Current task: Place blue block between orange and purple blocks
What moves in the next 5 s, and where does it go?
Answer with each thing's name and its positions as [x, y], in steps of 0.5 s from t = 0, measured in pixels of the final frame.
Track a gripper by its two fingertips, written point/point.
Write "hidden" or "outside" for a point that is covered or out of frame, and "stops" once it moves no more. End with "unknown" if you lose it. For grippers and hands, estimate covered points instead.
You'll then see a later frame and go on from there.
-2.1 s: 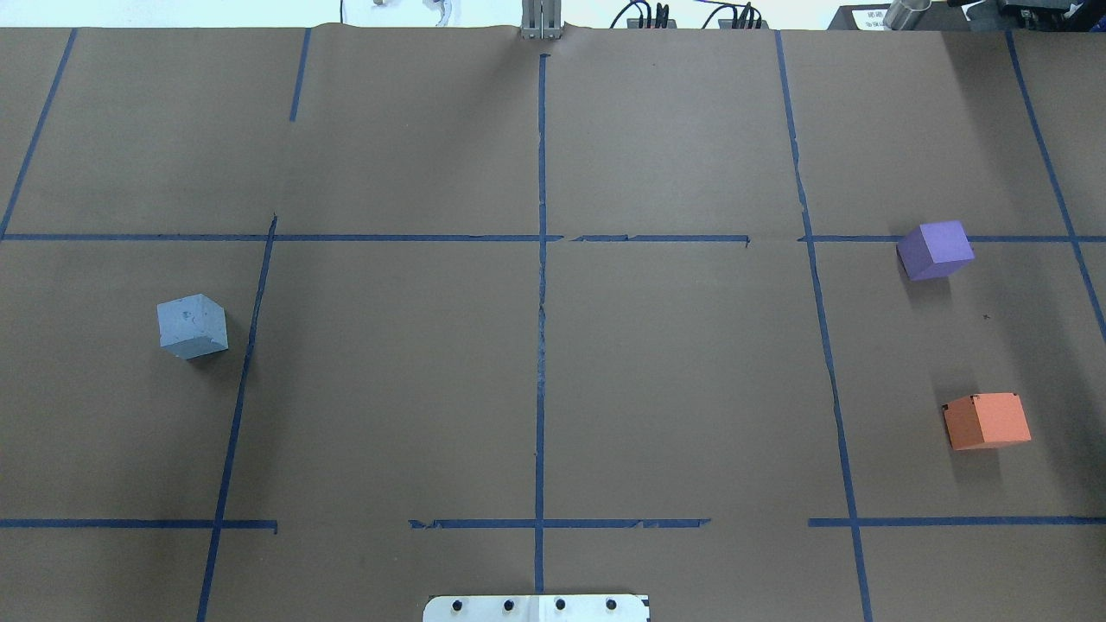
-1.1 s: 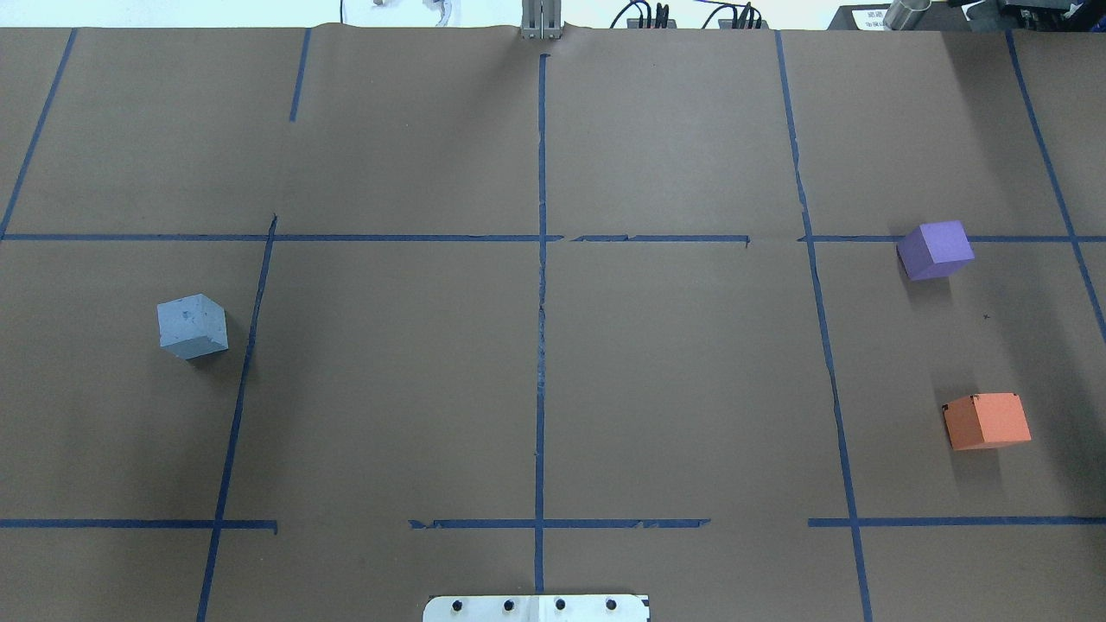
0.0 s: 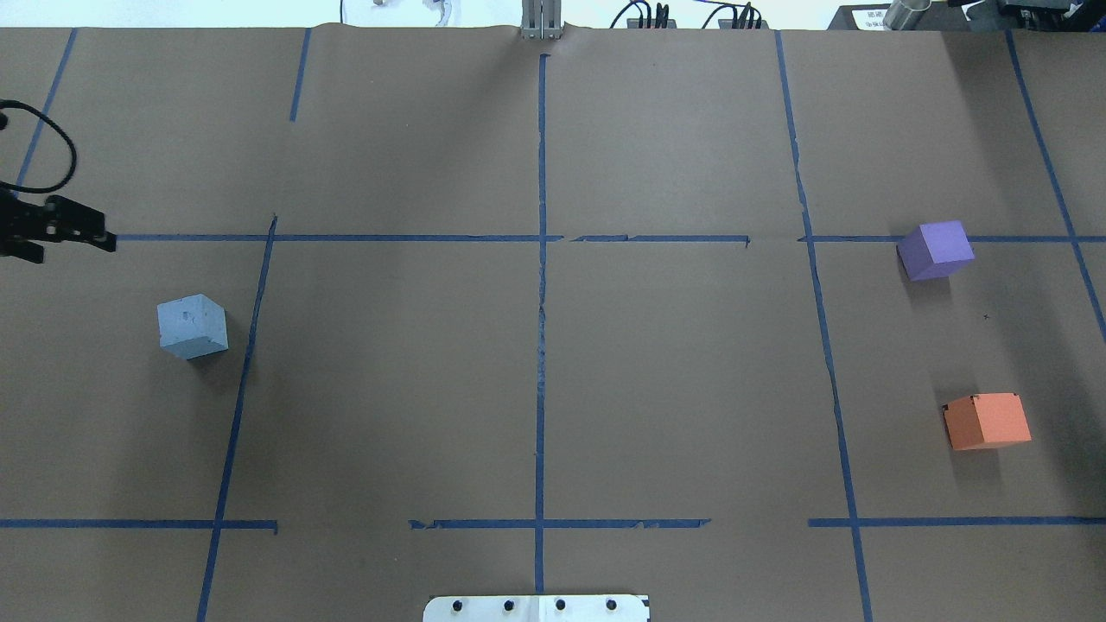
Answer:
light blue block: [192, 327] [192, 327] [192, 327] [202, 321] [221, 310] [249, 300] [417, 294] [528, 318] [539, 327] stops
robot's left gripper: [41, 257]/[108, 246] [115, 287]/[182, 279] [142, 311]/[209, 304] [145, 324]/[212, 318] [162, 328]/[211, 324] [238, 294]/[274, 293] [398, 286]/[433, 287] [522, 312]/[556, 312] [512, 322]/[561, 322] [459, 276]/[527, 275] [268, 214]/[341, 223]
robot's right gripper: outside outside outside outside outside outside outside outside outside outside [1056, 209]/outside

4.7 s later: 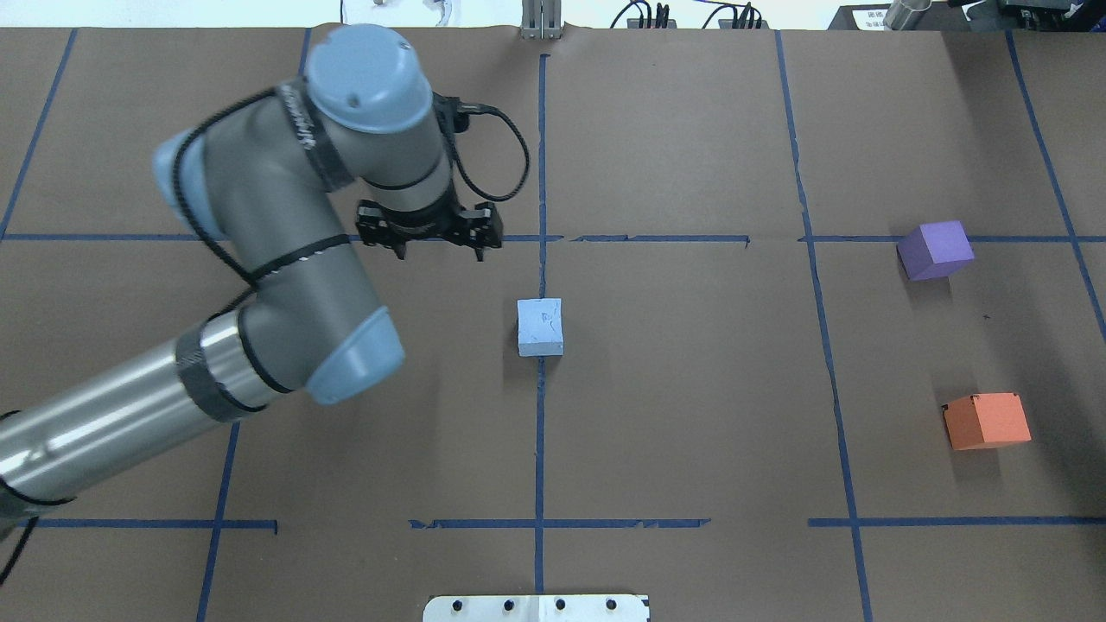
light blue block: [539, 327] [539, 327] [539, 327] [539, 327] [539, 327] [539, 327] [539, 327] [543, 327] [600, 290] [749, 278] [897, 292]
robot's left gripper: [410, 254]/[481, 256] [191, 193]/[264, 208] outside outside stops
robot's right gripper: outside [1012, 199]/[1070, 189] [873, 189]/[931, 182] [696, 216]/[763, 211] [551, 267]/[621, 266] [497, 295]/[564, 294] [518, 327]/[581, 323] [519, 333]/[572, 330] [558, 297]/[595, 296] [725, 271]/[762, 266] [881, 294]/[917, 290]

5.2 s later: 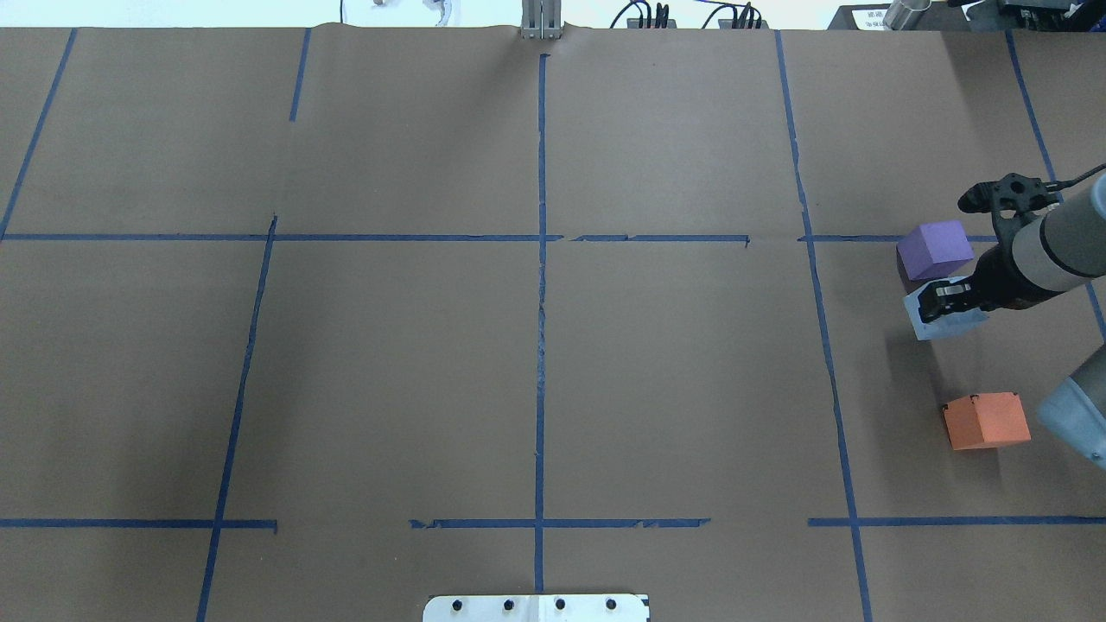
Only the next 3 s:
light blue block: [944, 309] [962, 325] stops
robot's right gripper: [921, 315]/[957, 312] [945, 334]/[981, 330] [954, 308]/[1014, 305] [1051, 274]/outside outside outside outside

